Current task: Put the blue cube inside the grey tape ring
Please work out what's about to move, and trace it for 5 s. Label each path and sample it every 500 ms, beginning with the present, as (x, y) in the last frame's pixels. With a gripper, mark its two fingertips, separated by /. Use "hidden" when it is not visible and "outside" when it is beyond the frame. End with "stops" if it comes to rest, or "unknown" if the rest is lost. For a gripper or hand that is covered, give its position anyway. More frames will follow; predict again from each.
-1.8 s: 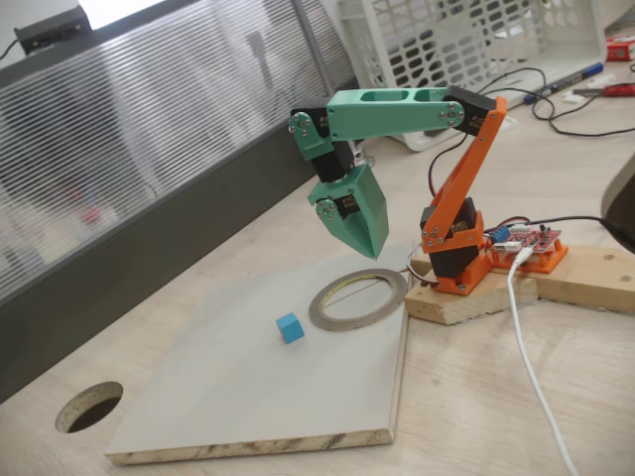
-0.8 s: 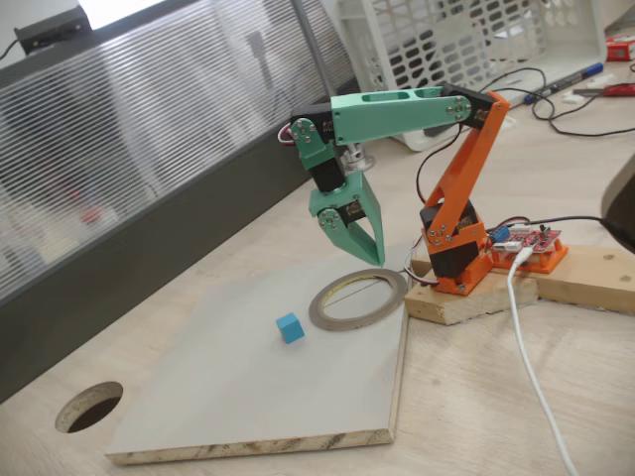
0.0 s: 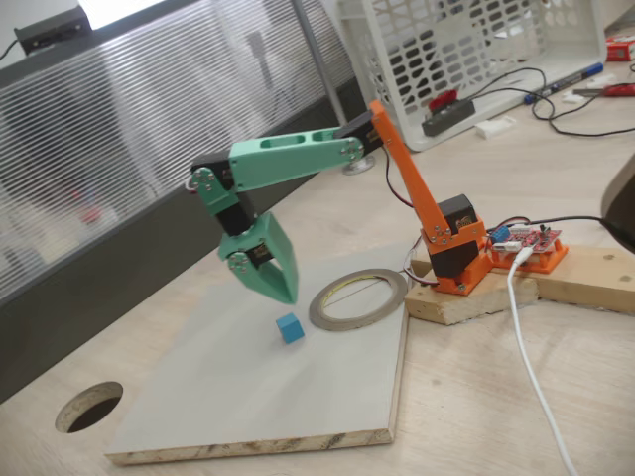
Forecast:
gripper: (309, 313)/(309, 313) (296, 317)/(296, 317) (299, 318)/(302, 305) (289, 296)/(307, 238) (289, 296)/(307, 238) (290, 299)/(308, 240) (304, 321)/(316, 257) (305, 324)/(317, 259) (295, 334)/(310, 269) (294, 322)/(319, 258) (318, 326)/(337, 259)

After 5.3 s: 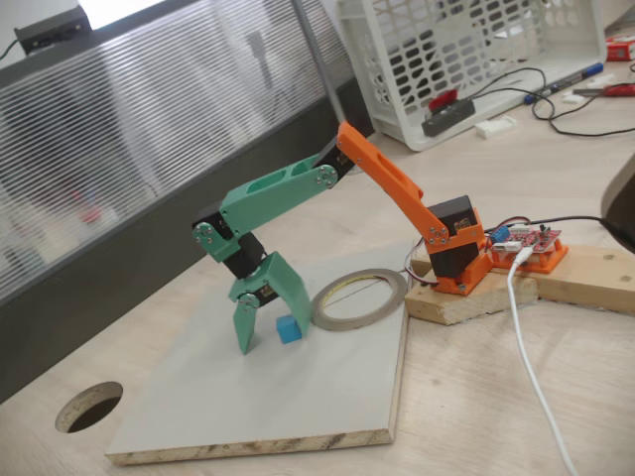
blue cube: (289, 329) (279, 330) (274, 313) (278, 282) (321, 265) (363, 296) (363, 294) (363, 292) (364, 292) (363, 292) (357, 293)
gripper: (318, 337)/(335, 285) (305, 349)/(314, 327) (305, 348)/(308, 340) (267, 303)/(272, 297) (329, 288)/(334, 281) (369, 315)/(374, 308) (366, 315)/(371, 308) (368, 310)/(373, 303) (370, 310)/(375, 303) (368, 310)/(374, 303) (374, 307)/(398, 277)

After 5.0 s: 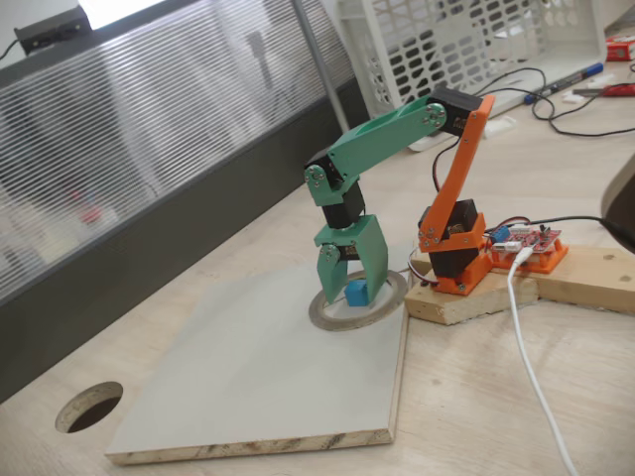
gripper: (374, 307)/(398, 277) (366, 295)/(394, 262) (352, 251)/(382, 220) (352, 254)/(369, 236) (352, 252)/(353, 251) (357, 252)/(358, 251) (384, 266)/(385, 265) (379, 261)/(380, 260) (362, 254)/(363, 253) stops

